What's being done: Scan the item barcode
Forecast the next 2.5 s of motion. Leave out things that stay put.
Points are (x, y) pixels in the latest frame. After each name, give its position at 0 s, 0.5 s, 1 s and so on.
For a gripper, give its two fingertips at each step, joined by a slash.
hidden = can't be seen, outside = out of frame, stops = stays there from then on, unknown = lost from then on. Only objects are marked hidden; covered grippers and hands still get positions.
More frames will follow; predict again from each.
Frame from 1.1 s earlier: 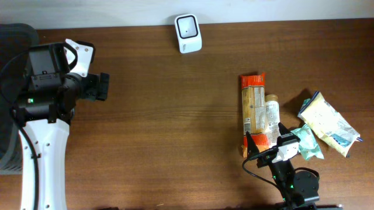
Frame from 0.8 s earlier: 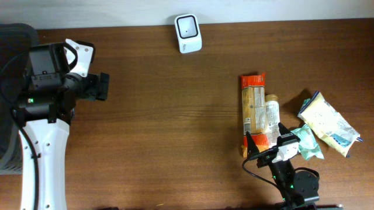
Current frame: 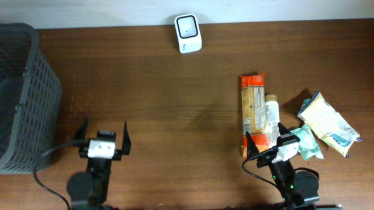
left gripper: (86, 118)/(125, 122) (95, 130)/(131, 133) stops

